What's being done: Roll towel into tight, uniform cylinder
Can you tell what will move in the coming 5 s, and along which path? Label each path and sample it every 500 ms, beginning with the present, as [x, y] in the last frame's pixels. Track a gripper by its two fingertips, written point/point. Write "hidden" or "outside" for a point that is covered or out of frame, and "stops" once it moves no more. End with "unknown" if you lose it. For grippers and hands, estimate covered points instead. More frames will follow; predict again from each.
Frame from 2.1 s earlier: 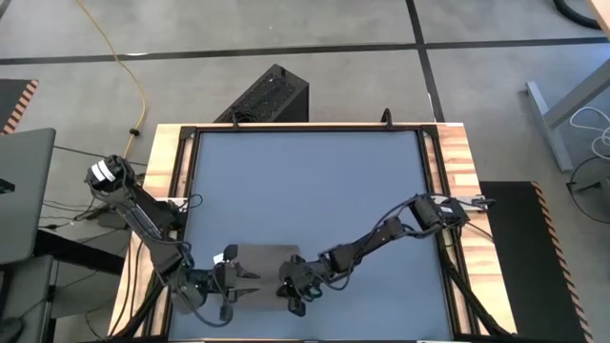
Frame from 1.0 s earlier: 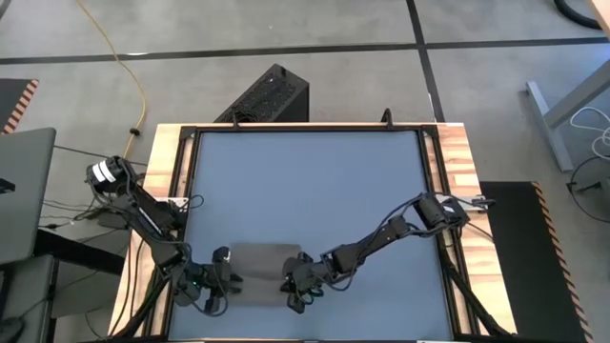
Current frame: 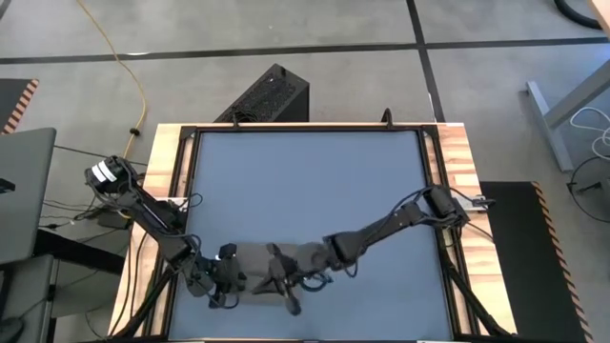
robot's left gripper: [247, 281]/[245, 289] [248, 281]/[246, 289] [248, 282]/[246, 290] [248, 282]/[246, 290] [248, 283]/[246, 291] [246, 285]/[244, 293] [242, 285]/[239, 293] [240, 290]/[236, 299] [247, 285]/[244, 295] [261, 265]/[258, 273] [255, 272]/[255, 273]
robot's right gripper: [253, 296]/[252, 295] [283, 317]/[283, 316] [289, 311]/[286, 296] [289, 311]/[285, 295] [288, 307]/[285, 293] [287, 299]/[286, 290] [283, 301]/[283, 300] [274, 301]/[274, 300] [277, 291]/[277, 290] stops

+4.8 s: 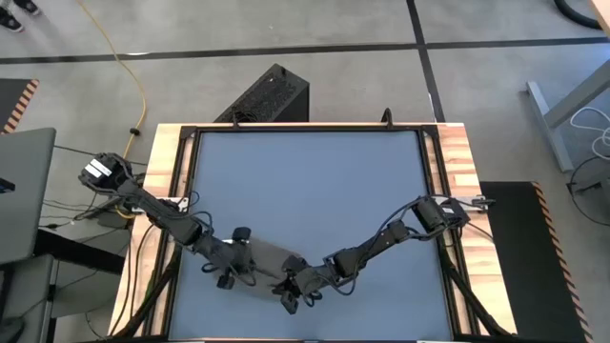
gray towel with white tag: [259, 271] [255, 276] [253, 280] [252, 275] [252, 272] [251, 274] [249, 277] stops
robot's left gripper: [256, 266]/[255, 270] [249, 286]/[249, 286] [246, 293]/[246, 293] [251, 268]/[251, 268] [257, 270]/[257, 270] [255, 275]/[255, 275] [252, 278]/[252, 278] [250, 281]/[250, 281] stops
robot's right gripper: [273, 292]/[273, 291] [276, 288]/[277, 287] [279, 276]/[280, 275] [280, 266]/[281, 265] [280, 263]/[281, 262] [274, 266]/[276, 263] [271, 265]/[272, 263] [275, 263]/[278, 256] [267, 260]/[267, 253] [268, 258]/[268, 258] [277, 257]/[277, 256]

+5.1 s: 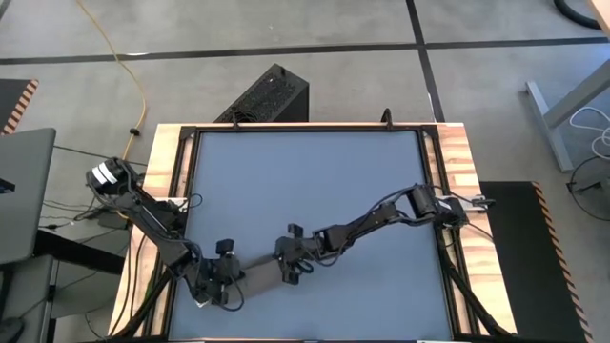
gray towel with white tag: [245, 280] [243, 280] [243, 281] [243, 281] [242, 282] [246, 285] [249, 287] [251, 284] [255, 274] [254, 266] [255, 268]
robot's left gripper: [244, 278]/[244, 278] [242, 276]/[242, 276] [241, 275]/[241, 275] [239, 275]/[239, 275] [225, 278]/[225, 278] [223, 295]/[223, 295] [229, 294]/[229, 294] [234, 293]/[234, 293] [243, 282]/[243, 282] [242, 259]/[242, 259] [246, 290]/[246, 290]
robot's right gripper: [280, 258]/[280, 258] [283, 250]/[283, 249] [261, 267]/[261, 266] [266, 264]/[266, 263] [267, 262]/[267, 261] [265, 257]/[265, 257] [258, 243]/[259, 243] [273, 295]/[273, 294] [269, 246]/[269, 245] [278, 237]/[279, 236] [264, 283]/[264, 282]

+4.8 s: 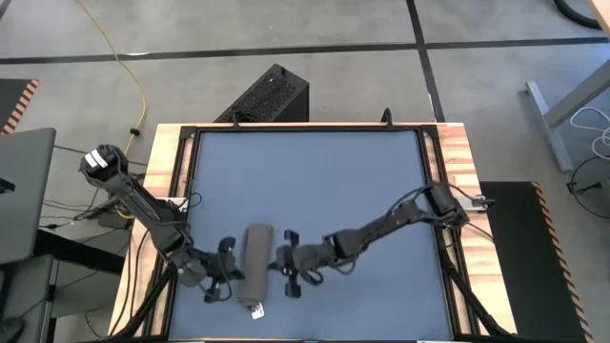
robot's left gripper: [246, 278]/[246, 278] [248, 294]/[248, 294] [246, 286]/[246, 286] [261, 270]/[261, 270] [263, 240]/[263, 240] [241, 223]/[241, 223] [229, 235]/[229, 235] [233, 229]/[233, 229] stops
robot's right gripper: [269, 268]/[269, 268] [259, 290]/[259, 289] [255, 283]/[255, 283] [283, 284]/[282, 283] [325, 239]/[325, 238] [346, 198]/[346, 197] [370, 198]/[370, 198] [375, 193]/[375, 192] stops

